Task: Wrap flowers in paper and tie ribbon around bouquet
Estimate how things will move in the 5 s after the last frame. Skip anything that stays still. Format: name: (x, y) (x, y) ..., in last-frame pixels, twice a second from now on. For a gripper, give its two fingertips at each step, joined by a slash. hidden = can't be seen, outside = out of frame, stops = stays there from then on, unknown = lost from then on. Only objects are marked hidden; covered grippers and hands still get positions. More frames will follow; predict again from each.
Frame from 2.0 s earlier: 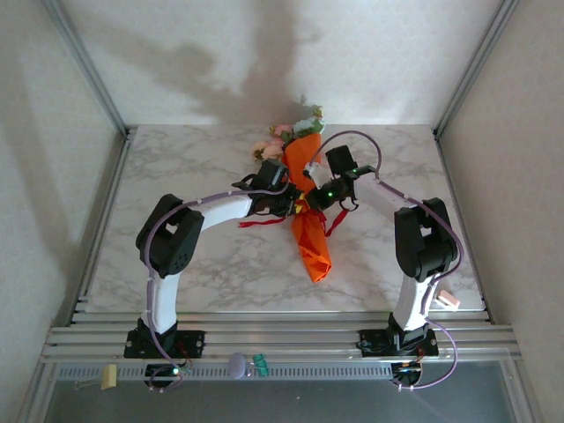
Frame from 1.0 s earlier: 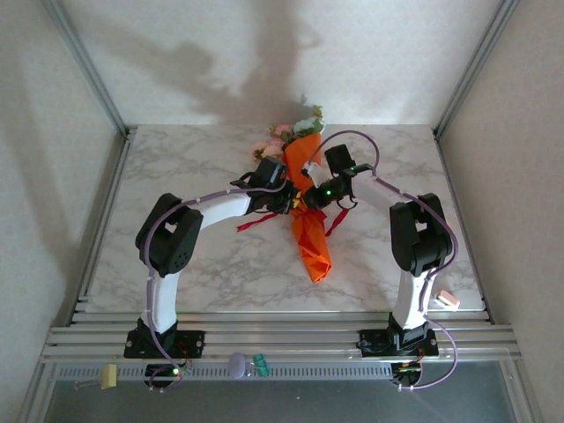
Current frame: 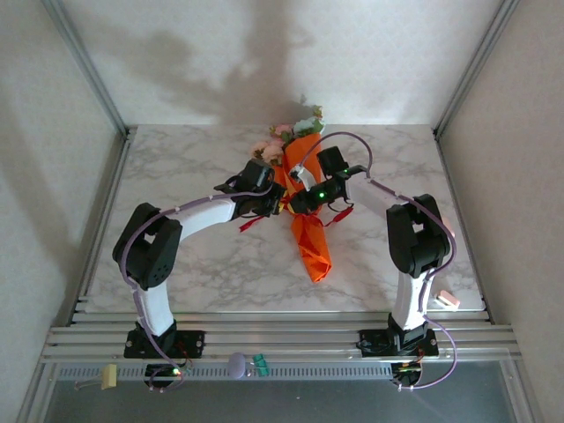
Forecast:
robot's left gripper: (282, 203)/(285, 195) (288, 201)/(288, 200) (295, 202)/(296, 200) (296, 201)/(297, 196) (299, 201)/(300, 196) (301, 200)/(301, 194) (302, 197)/(302, 197) (301, 199)/(301, 199) (297, 199)/(297, 199) (293, 204)/(293, 201) (297, 203)/(297, 197)
robot's right gripper: (290, 208)/(290, 208) (300, 201)/(301, 201) (302, 199)/(302, 199) (303, 199)/(303, 199) (302, 199)/(302, 199) (302, 200)/(303, 200) (303, 199)/(304, 199) stops

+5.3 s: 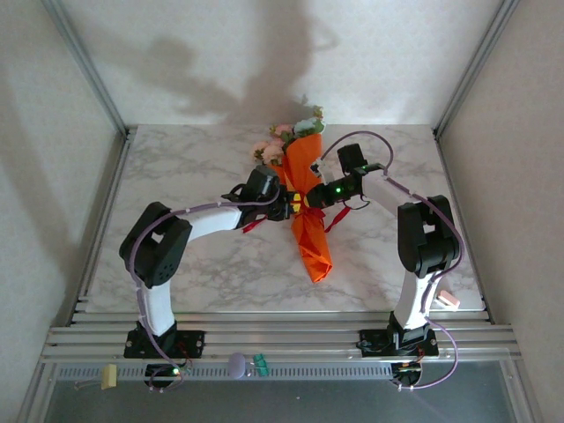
robot's left gripper: (299, 204)/(299, 200) (302, 203)/(302, 197) (303, 203)/(303, 197) (304, 201)/(304, 195) (305, 200)/(305, 200) (302, 199)/(302, 199) (299, 201)/(299, 201) (293, 209)/(293, 209) (290, 215)/(290, 215) (294, 209)/(294, 204) (298, 203)/(298, 200)
robot's right gripper: (305, 203)/(306, 203) (306, 200)/(306, 200) (306, 200)/(306, 200) (306, 200)/(306, 200) (306, 200)/(306, 200) (306, 200)/(306, 200) (306, 200)/(306, 200) (300, 206)/(300, 206) (299, 213)/(299, 213) (301, 206)/(301, 206) (303, 204)/(303, 204)

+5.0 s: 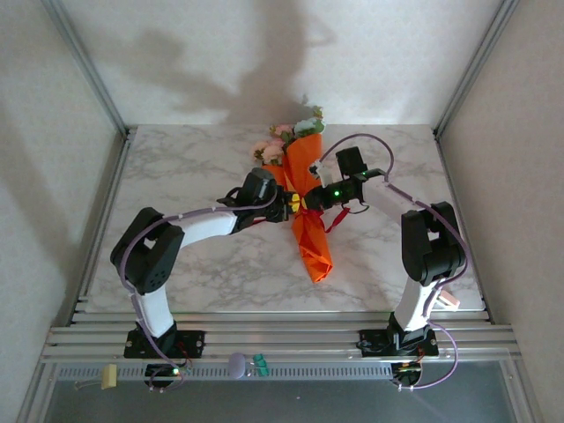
robot's left gripper: (298, 203)/(298, 200) (301, 203)/(301, 198) (303, 202)/(303, 197) (305, 203)/(305, 199) (304, 201)/(304, 201) (300, 201)/(300, 201) (295, 210)/(295, 210) (293, 217)/(293, 217) stops
robot's right gripper: (303, 204)/(303, 204) (305, 203)/(305, 203) (304, 202)/(305, 202) (305, 202)/(306, 202) (306, 202)/(306, 202) (306, 201)/(306, 201) (302, 210)/(302, 210) (299, 208)/(309, 204) (321, 198)/(335, 208) (316, 200)/(321, 214) (318, 209)/(318, 209)

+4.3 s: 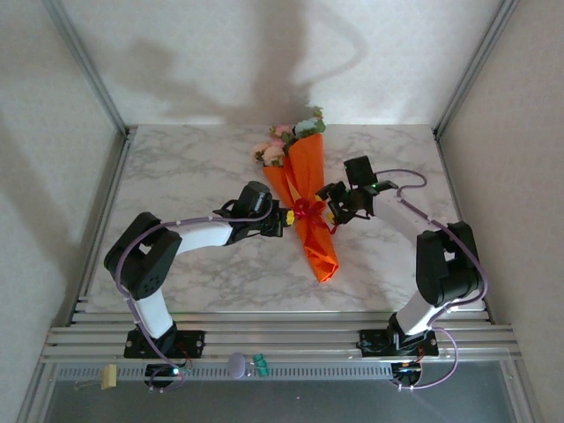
red ribbon: (311, 213) (311, 214) (311, 214) (311, 215) (312, 216) (313, 216) (314, 217) (316, 218) (322, 218) stops
robot's left gripper: (293, 217)/(293, 217) (293, 217)/(293, 217) (293, 215)/(293, 215) (293, 215)/(293, 215) (282, 228)/(282, 228) (269, 229)/(269, 229) (264, 228)/(264, 228) (261, 222)/(261, 222) (254, 221)/(254, 221) (287, 240)/(289, 222) (295, 243)/(296, 227)
robot's right gripper: (318, 200)/(326, 215) (316, 204)/(319, 213) (321, 207)/(321, 208) (325, 206)/(325, 206) (329, 205)/(329, 205) (345, 200)/(346, 201) (364, 202)/(364, 203) (372, 205)/(372, 205) stops

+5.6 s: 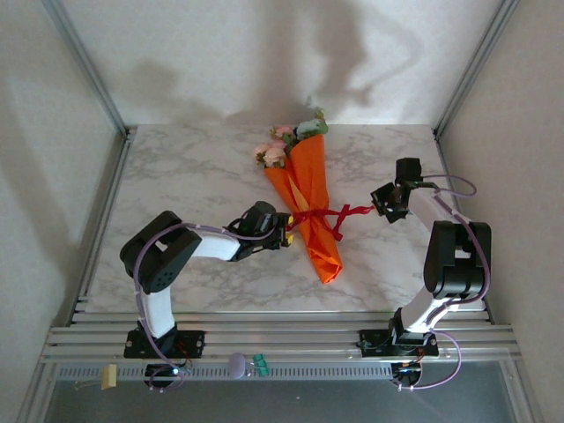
orange paper-wrapped bouquet: (304, 190) (304, 190) (305, 190) (295, 193) stops
robot's left gripper: (291, 233)/(291, 220) (295, 230)/(295, 218) (300, 220)/(300, 217) (280, 218)/(280, 218) (273, 222)/(273, 222) (267, 229)/(267, 213) (224, 210)/(229, 179) (126, 212)/(151, 186) (133, 243)/(162, 226) (135, 213)/(162, 199) (146, 206)/(175, 197)
robot's right gripper: (375, 206)/(375, 207) (375, 206)/(375, 207) (373, 206)/(374, 207) (370, 207)/(370, 207) (364, 208)/(364, 208) (366, 201)/(373, 213) (374, 175)/(394, 199) (398, 200)/(428, 217) (378, 224)/(408, 232) (367, 208)/(396, 210) (370, 202)/(399, 205)

